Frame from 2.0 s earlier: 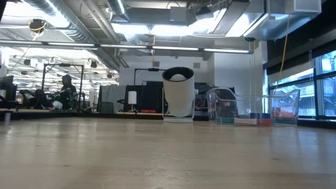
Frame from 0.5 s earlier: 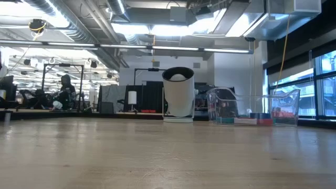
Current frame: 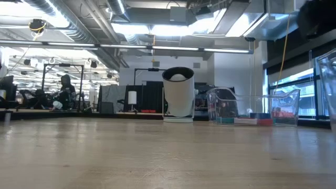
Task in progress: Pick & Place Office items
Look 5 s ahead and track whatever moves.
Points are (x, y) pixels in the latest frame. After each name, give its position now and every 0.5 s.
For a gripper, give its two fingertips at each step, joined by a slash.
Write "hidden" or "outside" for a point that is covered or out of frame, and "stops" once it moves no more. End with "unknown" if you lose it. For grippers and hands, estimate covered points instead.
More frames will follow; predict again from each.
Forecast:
clear plastic bin with white items: (331, 89) (314, 90) (312, 88) stops
robot's left gripper: outside outside outside (91, 7)/outside (98, 17)/outside (97, 23)/(92, 0) (96, 31)/(95, 12) (94, 35)/(96, 17) (96, 39)/(99, 22) (100, 67)/(105, 55) (94, 88)/(100, 77)
robot's right gripper: outside (300, 89)/(300, 98) (334, 43)/(326, 70) outside/(262, 5) (251, 1)/(251, 20) (258, 15)/(256, 35) (268, 20)/(264, 39) (273, 25)/(269, 43) (269, 32)/(263, 51) (267, 37)/(263, 55) (266, 42)/(263, 59)

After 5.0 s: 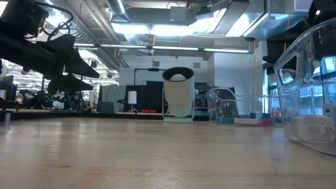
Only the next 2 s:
robot's left gripper: (94, 88)/(100, 77) (96, 76)/(100, 61) (94, 51)/(94, 32) (91, 41)/(89, 20) (91, 42)/(89, 21)
robot's right gripper: (266, 42)/(263, 59) (267, 37)/(264, 55) (269, 33)/(265, 52) stops

